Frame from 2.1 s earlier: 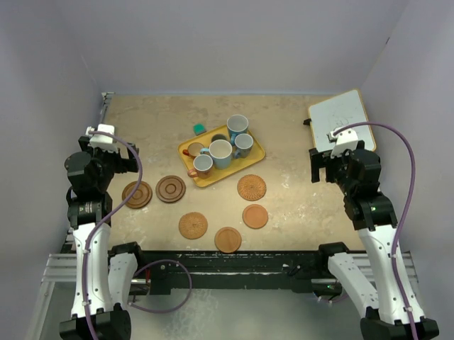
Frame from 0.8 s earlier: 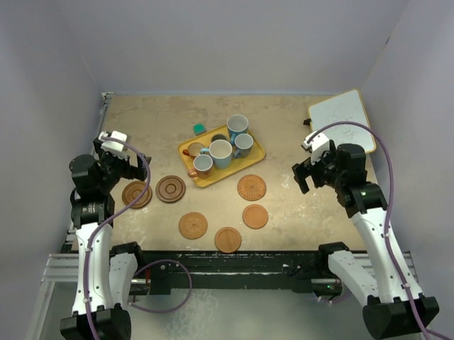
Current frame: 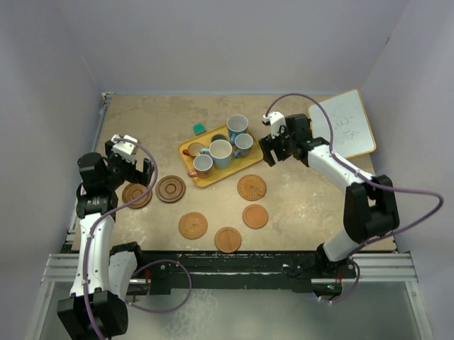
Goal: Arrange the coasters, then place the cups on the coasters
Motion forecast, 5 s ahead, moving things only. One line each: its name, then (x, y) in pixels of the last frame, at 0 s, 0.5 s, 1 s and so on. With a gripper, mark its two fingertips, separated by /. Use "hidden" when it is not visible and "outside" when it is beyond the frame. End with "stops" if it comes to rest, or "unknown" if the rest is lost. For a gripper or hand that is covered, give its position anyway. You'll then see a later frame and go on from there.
yellow tray: (221, 156) (221, 156) (221, 156) (221, 156) (213, 150) (206, 144) (194, 143) stops
small green block: (199, 130) (199, 130) (199, 130) (199, 129) (196, 123) (193, 117) stops
blue patterned mug: (237, 127) (237, 127) (237, 127) (237, 127) (230, 124) (224, 122) (213, 123) stops
grey mug: (243, 145) (243, 145) (243, 145) (242, 145) (233, 143) (223, 141) (210, 142) stops
large light blue mug: (220, 154) (220, 154) (220, 154) (220, 154) (209, 149) (199, 144) (185, 142) stops
pinkish brown mug: (202, 166) (202, 166) (202, 166) (202, 166) (190, 158) (178, 151) (165, 149) stops
small orange cup: (195, 150) (195, 150) (195, 150) (195, 150) (187, 143) (179, 135) (167, 132) stops
small dark grey cup: (219, 140) (219, 140) (219, 140) (219, 140) (212, 136) (204, 132) (193, 131) stops
robot's left gripper: (131, 153)/(155, 165) (165, 166)/(179, 186) (185, 167)/(195, 190) (191, 164)/(202, 186) (182, 160)/(197, 179) (160, 156)/(179, 170) (151, 151)/(172, 164) (153, 151)/(174, 168) (154, 160)/(173, 178) stops
robot's right gripper: (264, 159)/(280, 148) (258, 159)/(271, 153) (258, 157)/(269, 154) (257, 156)/(267, 154) (255, 154)/(262, 153) (238, 155)/(244, 154) (224, 160)/(233, 157) (244, 161)/(256, 151) (252, 184)/(261, 171) (255, 187)/(263, 174) (259, 178)/(269, 167)

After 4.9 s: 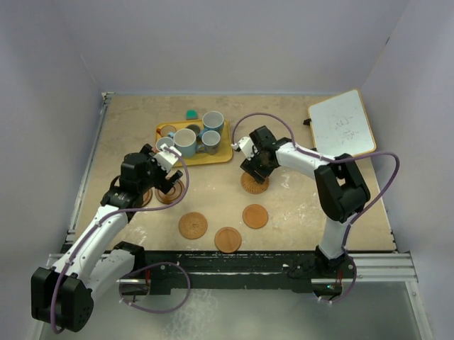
woven rattan coaster: (255, 181) (256, 170) (256, 161) (256, 161) (256, 161) (256, 161) hidden (255, 159) (254, 158) (252, 158) (250, 157)
woven rattan coaster: (193, 225) (193, 225) (195, 224) (205, 219) (215, 213) (239, 197) (268, 181) (281, 172) (280, 164) (279, 160) (277, 161)
robot's left gripper: (153, 158)/(173, 175) (154, 159)/(174, 177) (157, 169)/(173, 189) (183, 192)/(187, 217) (204, 191)/(202, 215) (236, 165)/(238, 188) (266, 152)/(270, 175) (273, 143)/(281, 164) (266, 136)/(276, 156) (266, 133)/(277, 152) (263, 136)/(274, 154)
robot's right gripper: (258, 181)/(267, 169) (261, 165)/(272, 155) (260, 158)/(271, 148) (270, 167)/(284, 155) (297, 158)/(314, 150) (302, 156)/(320, 149) (306, 155)/(325, 148) stops

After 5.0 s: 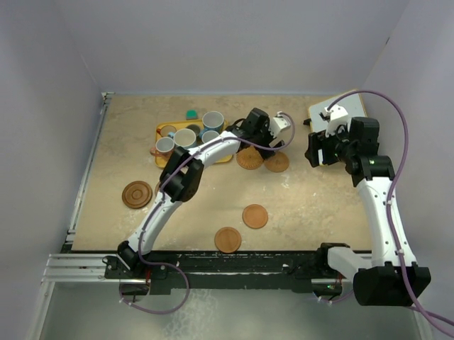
dark ringed wooden coaster: (170, 191) (170, 191) (170, 191) (170, 191) (170, 191) (190, 194) (240, 189) (273, 188) (280, 183) stops
robot's left gripper: (263, 136)/(274, 154) (243, 121)/(255, 141) (170, 148)/(185, 169) (156, 173)/(169, 193) (158, 171)/(170, 191) (189, 174)/(194, 197) (248, 167)/(248, 190) (279, 167)/(281, 189) (278, 158)/(283, 179) (277, 158)/(282, 179) (262, 158)/(267, 182)
robot's right gripper: (306, 153)/(325, 146) (304, 154)/(323, 145) (293, 159)/(310, 147) (291, 161)/(308, 148) (291, 161)/(308, 148) (292, 160)/(309, 148) (300, 158)/(319, 146) (306, 155)/(327, 146) (311, 151)/(333, 143) stops

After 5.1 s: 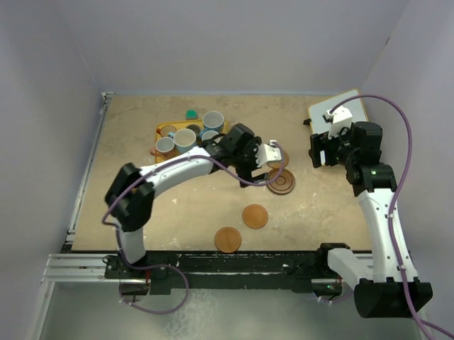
dark ringed wooden coaster: hidden (137, 194) (137, 194) (137, 194) (155, 200) (202, 198) (244, 187) (251, 184) (251, 183) hidden hidden
light wooden coaster: (255, 216) (255, 216) (255, 216) (255, 216) (255, 216) (255, 216) (255, 216) (255, 216) (255, 216) (256, 216) (264, 211)
robot's left gripper: (253, 158)/(257, 182) (156, 158)/(170, 179) (123, 170)/(140, 186) (125, 177)/(139, 195) (148, 180)/(157, 202) (205, 177)/(206, 199) (247, 165)/(250, 186) (251, 161)/(256, 182) (255, 157)/(261, 179) (260, 190)/(260, 212) (277, 188)/(276, 212)

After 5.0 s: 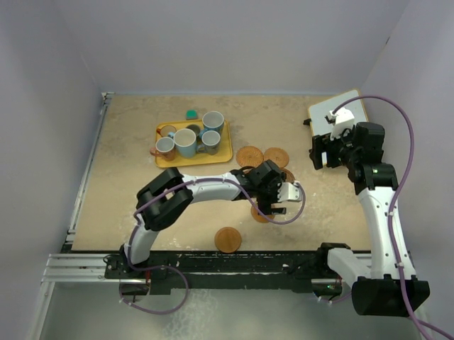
light wooden coaster: (263, 211) (281, 206) (285, 208) stops
light wooden coaster: (228, 239) (228, 239) (228, 239) (228, 239) (228, 239) (228, 239) (228, 239) (228, 239) (240, 225) (252, 216) (260, 210)
robot's left gripper: (275, 189)/(274, 212) (291, 187)/(291, 210) (293, 191)/(293, 214) (286, 192)/(285, 215) (282, 186)/(282, 209) (280, 185)/(279, 209) (248, 204)/(239, 227) (244, 208)/(234, 230) (255, 194)/(250, 218) (264, 186)/(260, 209) (261, 178)/(258, 201)

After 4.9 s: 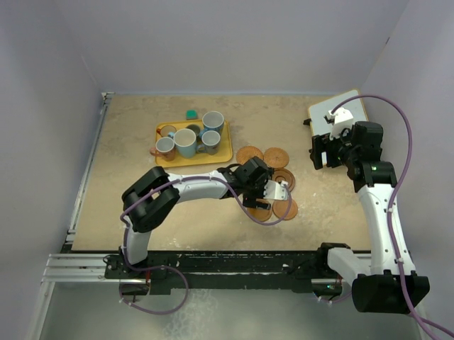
robot's left gripper: (261, 178)/(258, 202) (260, 179)/(256, 202) (255, 178)/(251, 201) (253, 181)/(250, 204) (250, 159)/(253, 184) (202, 125)/(216, 146) (174, 118)/(189, 131) (178, 124)/(186, 134) (182, 130)/(185, 136) stops

